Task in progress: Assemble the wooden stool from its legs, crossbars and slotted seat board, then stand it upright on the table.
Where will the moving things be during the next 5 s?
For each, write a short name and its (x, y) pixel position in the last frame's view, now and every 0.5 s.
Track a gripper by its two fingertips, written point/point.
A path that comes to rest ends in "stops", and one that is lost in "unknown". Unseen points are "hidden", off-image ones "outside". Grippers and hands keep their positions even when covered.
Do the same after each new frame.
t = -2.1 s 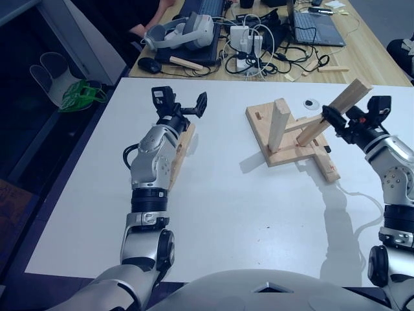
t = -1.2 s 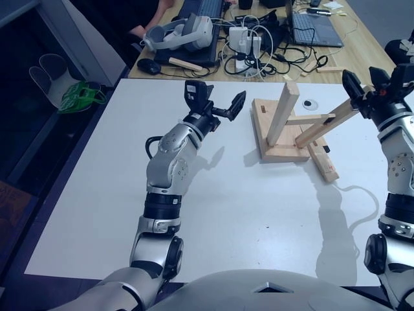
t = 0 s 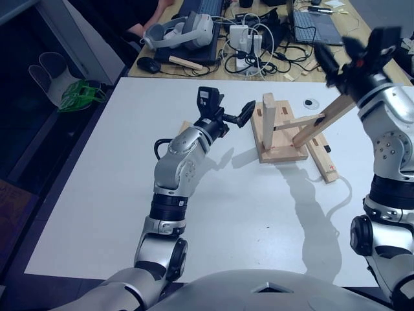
slotted wooden seat board: (278, 130) (275, 129) (272, 128) (273, 128) (276, 131) (276, 143) (275, 141) (272, 139) (271, 138) (269, 137) (268, 136)
wooden leg: (268, 121) (264, 118) (259, 116) (263, 119) (275, 126) (296, 146) (295, 138) (289, 139) (289, 138) (285, 137) (282, 136)
wooden leg: (331, 113) (326, 113) (321, 113) (323, 112) (328, 111) (336, 118) (337, 116) (333, 114) (332, 114) (329, 112) (326, 111)
wooden crossbar with black ends: (299, 122) (294, 120) (289, 119) (292, 119) (302, 121) (320, 128) (316, 125) (312, 125) (311, 125) (308, 123) (304, 122)
left gripper: (223, 94)/(255, 100) (223, 95)/(254, 101) (222, 96)/(253, 101) (222, 97)/(253, 101) (224, 98)/(255, 102) (226, 99)/(256, 103) (226, 99)/(257, 103) (225, 98)/(256, 102) (221, 98)/(252, 100) (214, 95)/(244, 94) (206, 93)/(236, 87)
right gripper: (316, 43)/(343, 37) (325, 63)/(354, 57) (334, 83)/(364, 77) (324, 88)/(350, 83) (331, 93)/(349, 91) (339, 101)/(353, 98) (326, 117)/(344, 110) (330, 79)/(353, 72) (344, 16)/(371, 10) (324, 44)/(344, 41) (305, 72)/(318, 72)

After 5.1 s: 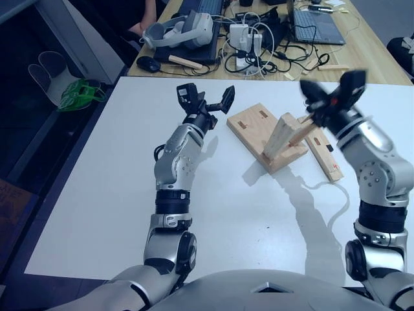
slotted wooden seat board: (267, 136) (267, 137) (278, 149) (285, 160) (287, 163) stops
wooden leg: (281, 135) (281, 136) (327, 140) (350, 126) (330, 106) (320, 100) stops
wooden leg: (325, 111) (326, 112) (327, 106) (305, 98) (274, 99) (264, 102) stops
wooden crossbar with black ends: (303, 122) (305, 123) (324, 123) (324, 113) (302, 107) (292, 108) stops
wooden leg marked 4: (320, 148) (320, 148) (327, 146) (330, 143) (331, 143) (331, 144) (324, 141) (319, 139) (316, 140) stops
wooden crossbar with black ends: (322, 135) hidden hidden hidden (334, 132) (333, 132) (331, 132) (330, 132) (331, 132) (332, 132) hidden
left gripper: (204, 92)/(234, 86) (185, 86)/(198, 73) (179, 82)/(186, 68) (185, 81)/(193, 67) (190, 81)/(199, 66) (187, 80)/(196, 65) (185, 82)/(194, 67) (186, 83)/(194, 68) (186, 83)/(194, 68) (189, 74)/(200, 62) (200, 28)/(226, 28)
right gripper: (300, 80)/(310, 80) (241, 111)/(246, 109) (286, 109)/(291, 107) (309, 95)/(317, 93) (297, 62)/(308, 60) (344, 110)/(360, 110) (351, 157)/(372, 155) (336, 155)/(354, 152) (334, 151)/(348, 148) (330, 131)/(340, 129) (315, 49)/(328, 48)

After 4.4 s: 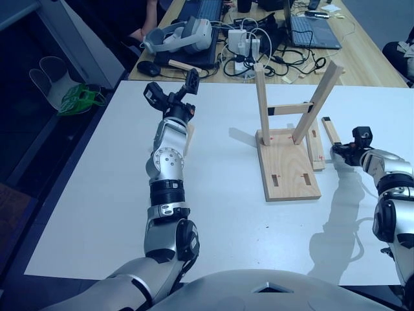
wooden crossbar with black ends: (332, 132) hidden hidden (233, 35) (239, 38) (238, 38) (234, 38) (188, 67) (157, 111) (161, 122) (164, 130)
left gripper: (186, 84)/(195, 69) (198, 37)/(221, 35) (203, 2)/(234, 6) (188, 10)/(208, 0) (198, 10)/(218, 0) (206, 14)/(223, 0) (208, 14)/(221, 0) (172, 50)/(183, 41) (150, 97)/(159, 92) (153, 107)/(162, 103) (157, 115)/(166, 112)
right gripper: (333, 147)/(343, 145) (318, 65)/(330, 65) (295, 9)/(310, 5) (257, 49)/(268, 31) (261, 62)/(273, 47) (259, 63)/(271, 47) (257, 67)/(269, 48) (273, 107)/(290, 88) (289, 121)/(307, 107) (290, 120)/(308, 109) (290, 117)/(308, 106)

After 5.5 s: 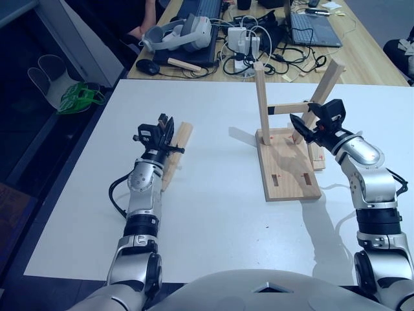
wooden leg marked 3: (175, 156) (174, 156) (174, 156) (174, 156) (175, 155) (175, 155) (176, 153) (177, 152) (182, 153) (188, 154) (188, 154)
wooden crossbar with black ends: (168, 133) (169, 133) (169, 133) (170, 133) (171, 132) (170, 132) (177, 133) (191, 139) (201, 147) (212, 157) (212, 157)
left gripper: (163, 119)/(172, 117) (144, 58)/(163, 57) (141, 49)/(163, 48) (155, 64)/(173, 68) (160, 51)/(179, 57) (152, 93)/(170, 93) (151, 112)/(169, 113) (179, 121)/(195, 122) (182, 122)/(198, 125) (175, 123)/(194, 127) (176, 127)/(198, 135)
right gripper: (290, 114)/(309, 103) (294, 114)/(312, 104) (296, 115)/(314, 105) (295, 115)/(313, 106) (295, 114)/(313, 106) (297, 113)/(315, 105) (300, 112)/(319, 104) stops

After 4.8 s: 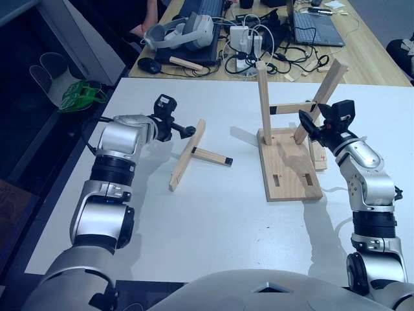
slotted wooden seat board: (289, 163) (289, 163) (289, 163) (289, 163) (289, 163) (289, 163) (289, 163) (289, 163) (289, 163) (285, 163) (271, 162)
wooden leg: (322, 100) (322, 100) (322, 100) (322, 100) (322, 100) (322, 100) (322, 100) (322, 100) (323, 99) (321, 102) (324, 109)
wooden leg: (265, 102) (265, 102) (265, 102) (265, 102) (265, 102) (265, 102) (265, 102) (265, 102) (265, 102) (264, 101) (268, 95)
wooden leg marked 3: (188, 154) (188, 154) (185, 153) (181, 146) (175, 119) (166, 61) (182, 55) (188, 51) (173, 51) (168, 47) (179, 59)
wooden crossbar with black ends: (212, 157) (212, 157) (209, 156) (205, 151) (200, 124) (190, 42) (212, 34) (228, 40) (219, 43) (214, 39) (222, 56)
left gripper: (173, 121)/(195, 129) (181, 137)/(202, 144) (182, 137)/(198, 142) (181, 133)/(194, 135) (174, 106)/(188, 107) (150, 38)/(162, 28) (169, 35)/(180, 23) (176, 46)/(188, 34) (165, 49)/(177, 39) (159, 45)/(171, 35) (171, 56)/(183, 48)
right gripper: (299, 110)/(318, 104) (301, 108)/(320, 102) (302, 106)/(321, 101) (302, 105)/(322, 100) (303, 103)/(322, 99) (260, 140)/(267, 131) (209, 139)/(212, 135) (225, 110)/(229, 108) (294, 162)/(297, 159) (330, 196)/(332, 192) (294, 180)/(297, 177)

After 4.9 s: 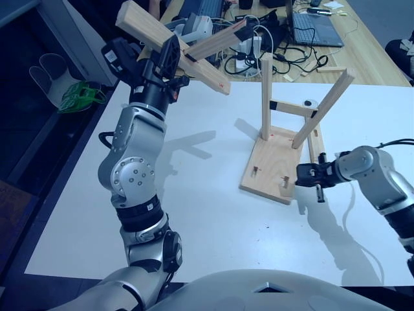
slotted wooden seat board: (273, 163) (264, 157) (263, 156) (262, 155) (261, 154) (261, 154) (261, 156) (261, 157) (261, 152) stops
wooden leg: (324, 108) (325, 117) (326, 120) (326, 124) (325, 128) (325, 126) (323, 121) (320, 117) (317, 108) (317, 105) (312, 99)
wooden leg: (267, 96) (276, 91) (280, 91) (284, 92) (288, 93) (286, 93) (279, 92) (273, 91) (268, 85) (268, 84) (261, 82)
wooden crossbar with black ends: (293, 109) (296, 109) (298, 111) (299, 113) (300, 115) (299, 114) (295, 111) (293, 110) (289, 102) (289, 101) (285, 97)
wooden leg marked 3: (172, 47) (207, 104) (223, 117) (227, 114) (228, 109) (230, 112) (227, 117) (224, 121) (224, 116) (224, 116) (229, 120)
wooden crossbar with black ends: (218, 40) (240, 119) (251, 140) (253, 140) (250, 140) (249, 143) (250, 141) (250, 141) (251, 136) (251, 135) (260, 135)
left gripper: (164, 46)/(176, 35) (200, 94)/(213, 98) (218, 106)/(231, 113) (224, 104)/(236, 112) (225, 101)/(237, 110) (226, 104)/(238, 113) (223, 108)/(235, 115) (220, 111)/(232, 117) (219, 106)/(232, 113) (217, 63)/(238, 70) (222, 72)/(254, 79)
right gripper: (295, 184)/(298, 180) (292, 166)/(294, 164) (292, 164)/(294, 162) (291, 160)/(294, 158) (290, 153)/(293, 151) (290, 152)/(292, 150) (292, 148)/(294, 146) (294, 144)/(297, 143) (294, 143)/(296, 141) (314, 146)/(319, 143) (322, 145)/(339, 141)

